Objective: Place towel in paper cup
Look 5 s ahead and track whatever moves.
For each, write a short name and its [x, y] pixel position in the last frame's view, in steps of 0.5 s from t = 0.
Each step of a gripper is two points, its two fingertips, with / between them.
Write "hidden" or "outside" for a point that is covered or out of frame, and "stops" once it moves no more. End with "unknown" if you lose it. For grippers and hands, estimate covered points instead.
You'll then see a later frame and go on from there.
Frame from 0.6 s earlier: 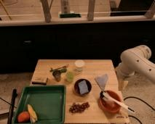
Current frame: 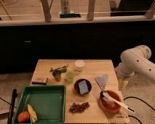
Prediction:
red bowl: [110, 102] [111, 102] [112, 102] [112, 102] [113, 102] [114, 102] [114, 102] [115, 103] [115, 103] [118, 104] [114, 107]
white dish brush: [114, 101] [115, 101] [116, 101] [117, 101] [118, 101] [119, 101] [120, 101] [121, 102] [122, 102] [124, 103] hidden
robot's right gripper: [121, 90]/[117, 72] [119, 91]/[114, 74] [118, 91]/[113, 75] [116, 91]/[111, 74] [115, 90]/[110, 74] [114, 90]/[109, 74] [113, 90]/[108, 75] [111, 90]/[107, 75] [110, 89]/[106, 75] stops

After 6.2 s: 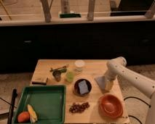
gray-blue towel: [102, 83] [102, 83] [102, 83] [102, 83] [102, 82] [101, 82] [101, 81] [100, 80] [98, 78] [96, 76] [95, 74]
robot's right gripper: [110, 90]/[105, 77] [109, 90]/[104, 77] [109, 89]/[104, 76] [109, 89]/[104, 75] [109, 88]/[103, 75] [106, 87]/[102, 78] [104, 83]/[103, 82] [106, 82]/[106, 81] [108, 79]/[107, 78] [107, 75]/[107, 74] [106, 72]/[106, 71]

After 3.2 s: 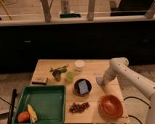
gray-blue towel: [101, 81] [99, 79] [97, 77] [96, 75] [94, 74] [92, 72] [91, 70] [89, 68] [87, 66] [86, 64] [84, 62]
robot's right gripper: [105, 83]/[104, 82] [107, 81]/[107, 80] [107, 77]/[107, 76] [107, 74]/[106, 73] [106, 71]/[105, 70] [104, 68]/[103, 67] [101, 66]/[101, 65] [99, 64]/[98, 63] [95, 63]/[95, 62] [92, 62]/[91, 62] [89, 62]/[88, 62]

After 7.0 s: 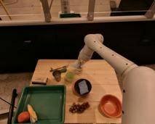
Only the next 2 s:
gray-blue towel: [76, 66] [76, 66] [78, 64] stops

